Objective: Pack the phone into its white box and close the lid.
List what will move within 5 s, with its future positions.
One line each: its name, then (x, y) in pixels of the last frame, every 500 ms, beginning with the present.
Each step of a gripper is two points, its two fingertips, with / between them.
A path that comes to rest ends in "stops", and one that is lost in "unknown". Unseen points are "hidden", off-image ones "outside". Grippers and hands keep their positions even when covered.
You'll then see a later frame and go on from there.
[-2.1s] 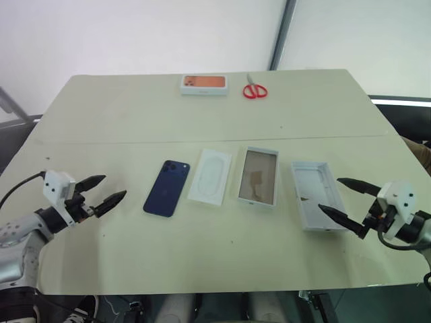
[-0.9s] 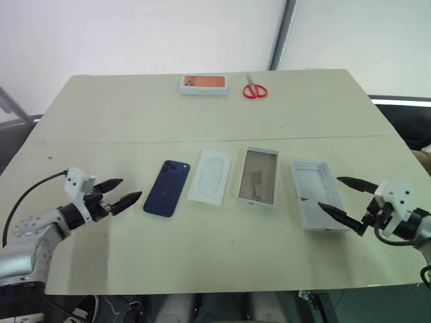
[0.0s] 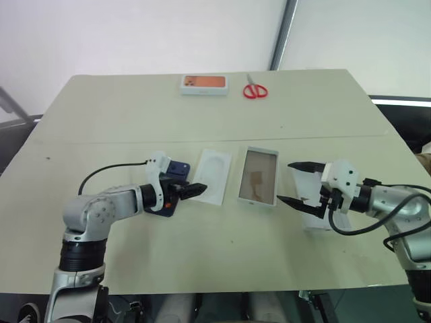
white insert tray: (210, 177) (212, 177) (213, 176) (215, 172) (215, 162) (213, 152) (220, 147) (223, 162) (232, 174) (232, 180) (232, 184)
white box base with brown interior: (259, 177) (259, 177) (259, 177) (260, 177) (262, 177) (256, 178) (233, 184) stops
left gripper: (205, 186)/(207, 186) (214, 186)/(216, 186) (209, 189)/(210, 189) (203, 193)/(205, 192) (202, 181)/(204, 180) (200, 173)/(202, 172) (206, 169)/(208, 168) (209, 182)/(211, 181) (217, 193)/(219, 192) (218, 196)/(220, 195) (219, 189)/(222, 188)
right gripper: (288, 165)/(277, 196) (288, 163)/(276, 194) (289, 161)/(276, 191) (285, 163)/(272, 193) (261, 181)/(254, 211) (249, 201)/(246, 206) (233, 205)/(230, 213) (255, 191)/(251, 212) (274, 178)/(267, 198) (274, 175)/(266, 194) (268, 171)/(260, 189)

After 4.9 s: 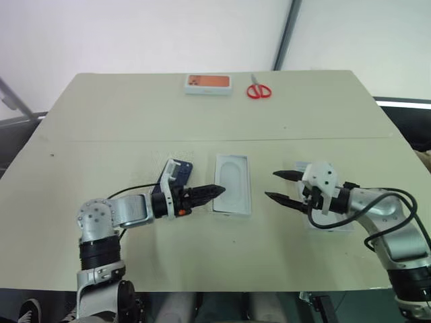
left gripper: (222, 190)/(226, 189) (205, 185)/(208, 184) (162, 169)/(178, 181) (161, 170)/(177, 182) (158, 177)/(170, 182) (157, 182)/(164, 182) (164, 187)/(169, 184) (175, 189)/(180, 187) (176, 191)/(180, 189) (175, 192)/(178, 190) (172, 194)/(175, 192)
right gripper: (273, 173)/(265, 192) (251, 161)/(243, 177) (223, 181)/(222, 182) (220, 183)/(219, 184) (207, 179)/(206, 184) (192, 181)/(191, 191) (183, 183)/(181, 196) stops

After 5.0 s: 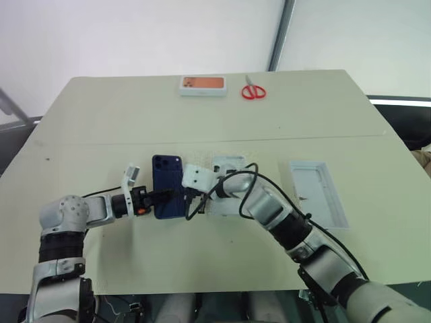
dark blue phone: (168, 186) (162, 176) (165, 165) (169, 167) (170, 167) (171, 164) (192, 180) (207, 187) (213, 188) stops
white insert tray: (227, 184) (227, 184) (227, 184) (226, 184) (223, 186) (215, 192) stops
white box base with brown interior: (227, 185) (227, 185) (227, 185) (226, 185) (223, 187) (215, 192) stops
left gripper: (172, 194)/(175, 192) (170, 182)/(172, 180) (174, 171)/(176, 170) (177, 173)/(179, 172) (178, 174)/(180, 172) (180, 171)/(182, 170) (196, 186)/(198, 185) (214, 195)/(216, 194) (220, 192)/(223, 190) (217, 191)/(222, 189) (199, 183)/(205, 181)
right gripper: (187, 182)/(185, 195) (213, 172)/(208, 189) (226, 201)/(224, 218) (225, 203)/(224, 217) (221, 206)/(220, 221) (213, 209)/(213, 238) (254, 188)/(249, 213) (259, 172)/(251, 199) (256, 171)/(248, 198) (251, 170)/(242, 196) (247, 171)/(240, 196)

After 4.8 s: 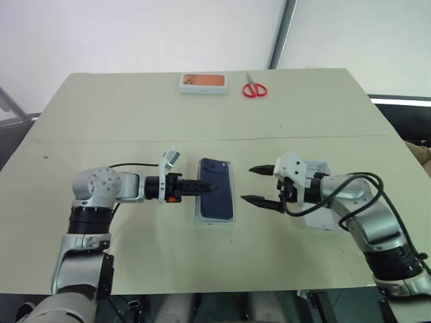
dark blue phone: (216, 188) (214, 191) (214, 191) (225, 192) (246, 194) (262, 196) (266, 197) stops
white box base with brown interior: (215, 192) (215, 192) (215, 192) (225, 193) (247, 195) (262, 197) (266, 198) stops
white box lid with blue phone picture: (319, 195) (319, 195) (319, 195) (323, 197) (327, 200) (329, 201) (329, 201) (329, 201) (332, 201) (336, 201) (338, 201)
left gripper: (210, 189)/(217, 187) (183, 174)/(187, 172) (190, 188)/(193, 187) (204, 194)/(206, 194) (226, 196)/(227, 196) (240, 199)/(242, 199) (245, 201)/(246, 201) (245, 201)/(246, 201) (237, 200)/(239, 201) (219, 188)/(226, 196) (199, 173)/(208, 194)
right gripper: (249, 170)/(240, 196) (246, 173)/(238, 196) (244, 185)/(241, 193) (249, 192)/(247, 193) (266, 194)/(265, 195) (280, 194)/(279, 196) (284, 195)/(283, 197) (285, 196)/(284, 198) (290, 201)/(289, 203) (299, 191)/(290, 205) (317, 184)/(299, 206)

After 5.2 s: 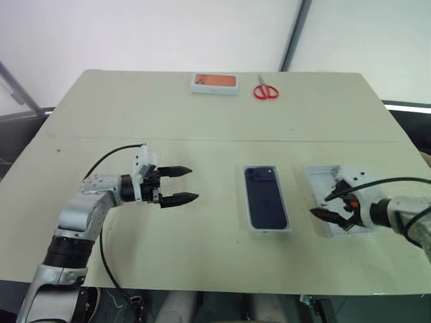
dark blue phone: (266, 198) (266, 198) (259, 196) stops
white box base with brown interior: (267, 199) (267, 199) (260, 198) (259, 198) (258, 197) (257, 197) (257, 197) (258, 197) stops
white box lid with blue phone picture: (339, 201) (336, 199) (331, 196) (312, 175) (270, 153) (231, 167) (221, 185) (229, 188) (243, 190) (250, 194) (255, 195)
left gripper: (193, 171)/(199, 195) (193, 176)/(197, 205) (199, 180)/(202, 211) (198, 176)/(203, 204) (192, 164)/(201, 188) (189, 161)/(198, 176) (197, 176)/(199, 178) (215, 183)/(217, 185) (231, 186)/(233, 188) (221, 189)/(222, 190) (228, 196)/(229, 198)
right gripper: (330, 190)/(310, 210) (325, 198)/(304, 219) (321, 207)/(309, 216) (303, 192)/(300, 194) (265, 170)/(262, 171) (230, 182)/(228, 182) (220, 197)/(218, 197) (250, 183)/(247, 183) (276, 176)/(274, 176) (276, 179)/(275, 181) (274, 185)/(273, 186)

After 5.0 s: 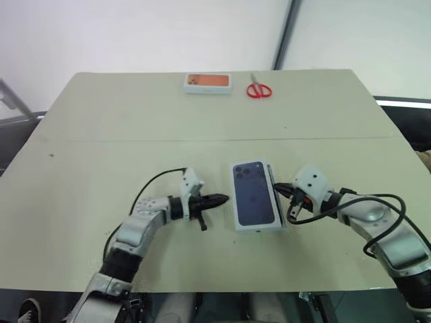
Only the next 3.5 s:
white box lid with blue phone picture: (255, 195) (260, 195) (264, 194) (265, 195) stops
left gripper: (228, 196)/(229, 198) (236, 196)/(237, 197) (240, 195)/(241, 196) (238, 187)/(240, 188) (236, 177)/(237, 178) (229, 161)/(232, 164) (205, 163)/(212, 173) (181, 165)/(191, 181)
right gripper: (274, 185)/(273, 186) (279, 186)/(277, 187) (283, 186)/(282, 188) (285, 182)/(285, 184) (288, 178)/(287, 178) (290, 166)/(287, 171) (290, 168)/(282, 183) (291, 170)/(278, 196)

